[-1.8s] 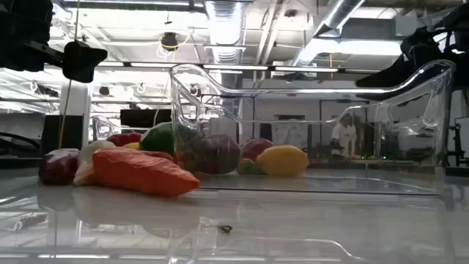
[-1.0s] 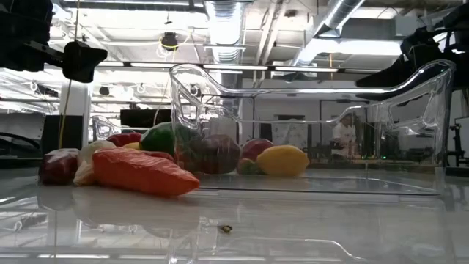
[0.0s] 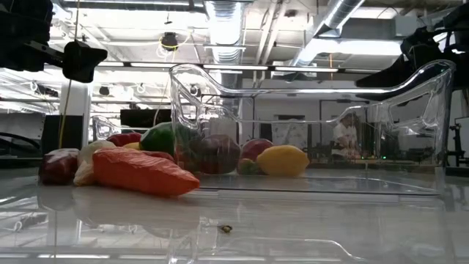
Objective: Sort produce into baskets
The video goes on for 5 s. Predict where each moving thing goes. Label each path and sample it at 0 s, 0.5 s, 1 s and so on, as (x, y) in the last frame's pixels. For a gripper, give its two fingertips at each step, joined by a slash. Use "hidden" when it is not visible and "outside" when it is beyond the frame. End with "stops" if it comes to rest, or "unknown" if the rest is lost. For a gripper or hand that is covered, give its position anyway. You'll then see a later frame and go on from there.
robot's left gripper: (103, 53)/(46, 28) (101, 56)/(43, 22) (110, 62)/(75, 16) (121, 73)/(106, 38) (121, 74)/(112, 40) (122, 57)/(118, 31) (121, 62)/(123, 42) (128, 53)/(136, 40) (142, 56)/(148, 42) (151, 38)/(150, 14) (163, 30)/(163, 8)
robot's right gripper: (357, 87)/(357, 96) (357, 87)/(357, 96) (357, 87)/(357, 96) (355, 77)/(357, 92) (355, 67)/(357, 90) (338, 75)/(342, 90) (299, 107)/(310, 111) (278, 149)/(290, 149) (286, 164)/(295, 162) (268, 134)/(275, 136) (190, 76)/(201, 79)

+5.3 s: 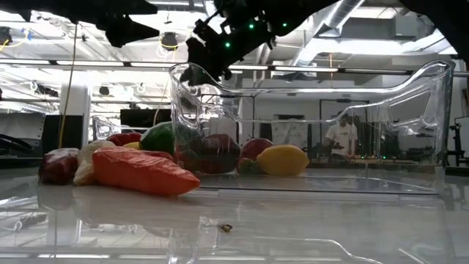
red apple: (257, 153) (257, 153) (257, 153) (257, 152) (252, 145) (236, 109) (201, 76) (180, 92) hidden hidden hidden
robot's left gripper: (159, 33)/(157, 13) (157, 46)/(152, 23) (167, 52)/(164, 34) (169, 49)/(166, 35) (168, 50)/(168, 37) (164, 36)/(163, 17) (157, 32)/(154, 12) (153, 38)/(149, 18) (152, 44)/(149, 23) (155, 51)/(152, 31) (161, 53)/(160, 33)
robot's right gripper: (179, 82)/(191, 86) (225, 94)/(231, 97) (262, 119)/(261, 126) (265, 135)/(259, 142) (259, 161)/(253, 164) (238, 108)/(237, 114) (198, 77)/(203, 86) (184, 87)/(191, 95) (216, 100)/(217, 110) (259, 118)/(248, 133) (299, 135)/(287, 152)

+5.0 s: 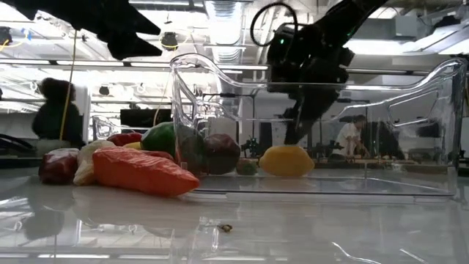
yellow lemon: (287, 161) (285, 160) (281, 158) (262, 138) (196, 84) hidden hidden hidden hidden hidden hidden
white garlic bulb: (96, 162) (96, 162) (96, 162) (96, 162) (96, 162) (96, 162) (96, 162) (96, 162) (96, 162) (93, 162) (86, 163)
dark red long pepper: (61, 166) (61, 166) (61, 166) (61, 166) (61, 166) (61, 166) (61, 166) (61, 166) (61, 166) (57, 166) (49, 166)
clear plastic bin: (317, 134) (323, 133) (329, 132) stops
robot's left gripper: (161, 53)/(160, 33) (162, 53)/(160, 35) (162, 53)/(160, 35) (161, 52)/(159, 34) (152, 37)/(149, 19) (146, 48)/(145, 31) (145, 51)/(139, 29) (150, 86)/(123, 65) (148, 110)/(88, 103) (141, 158)/(102, 175) (132, 148)/(104, 158)
robot's right gripper: (299, 135)/(287, 152) (296, 143)/(284, 158) (295, 168)/(287, 175) (274, 142)/(269, 146) (190, 92)/(194, 93) (193, 84)/(197, 89) (235, 112)/(230, 121) (250, 99)/(249, 106) (250, 103)/(250, 112) stops

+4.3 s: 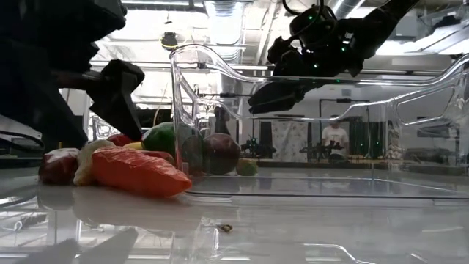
orange carrot: (139, 172) (139, 172) (140, 172) (140, 172) (139, 172) (122, 162) (82, 99) (185, 35) (261, 147) (308, 166) (308, 166)
green bell pepper: (170, 146) (172, 146) (174, 146) (176, 147) (178, 147) stops
white garlic bulb: (96, 162) (89, 163) (81, 163) (74, 164) stops
dark red long pepper: (61, 166) (52, 166) (44, 166) (35, 166) stops
robot's left gripper: (139, 138)/(88, 146) (141, 157)/(106, 173) (119, 149)/(101, 154) (127, 147)/(92, 156) (140, 160)/(103, 172) (124, 169)/(98, 176) (76, 100)/(33, 86) (198, 41)/(185, 31) (215, 34)/(196, 20) (162, 100)/(149, 100) (183, 104)/(176, 105)
robot's right gripper: (249, 103)/(251, 112) (249, 102)/(251, 112) (249, 102)/(250, 112) (249, 102)/(250, 112) (249, 101)/(250, 111) (249, 103)/(251, 112) (250, 105)/(252, 114) (266, 91)/(268, 100) (266, 81)/(267, 91) (263, 76)/(264, 86) (263, 76)/(264, 86)

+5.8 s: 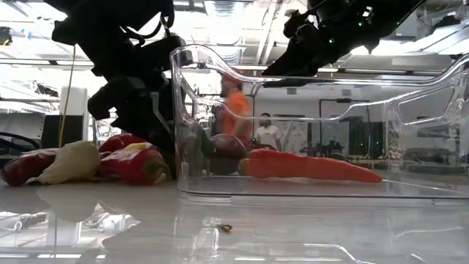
orange carrot: (308, 166) (308, 166) (308, 166) (315, 166) (315, 166) (315, 166) (326, 166) (339, 166) (340, 166) (359, 168) (359, 168)
green bell pepper: (181, 149) (171, 100) (224, 53) (231, 143) (239, 145) (240, 146) (251, 146) (265, 147) stops
red chili pepper: (133, 166) (133, 166) (133, 166) (133, 166) (133, 166) (140, 165) (161, 114) (185, 52) (283, 113) (322, 161) (322, 161)
white garlic bulb: (73, 163) (73, 163) (73, 163) (73, 163) (73, 163) (67, 165) (73, 163) (83, 161) stops
clear plastic bin: (329, 132) (329, 132) (329, 132) (329, 132) (329, 132) (329, 132) (337, 133) (347, 133) stops
robot's left gripper: (189, 143)/(175, 156) (188, 92)/(176, 98) (233, 45)/(229, 29) (206, 39)/(194, 30) (140, 126)/(112, 129) (143, 167)/(117, 183) (134, 144)/(124, 148) (178, 62)/(173, 60) (257, 50)/(256, 47) (216, 55)/(209, 54) (144, 105)/(126, 108)

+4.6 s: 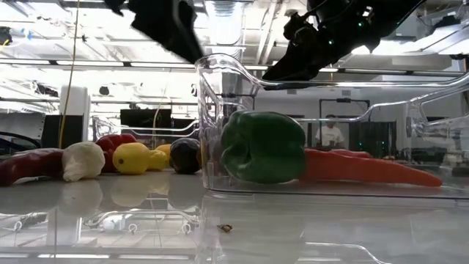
white garlic bulb: (83, 161) (83, 161) (83, 161) (80, 161) (116, 120) (206, 48) (284, 115) (306, 137) stops
robot's left gripper: (203, 64)/(195, 64) (123, 114)/(100, 114) (103, 129)/(69, 135) (91, 160)/(63, 169) (111, 134)/(95, 139) (221, 41)/(217, 38) (223, 39)/(214, 28) (87, 94)/(47, 83) (68, 104)/(12, 101) (81, 97)/(13, 95) (61, 127)/outside

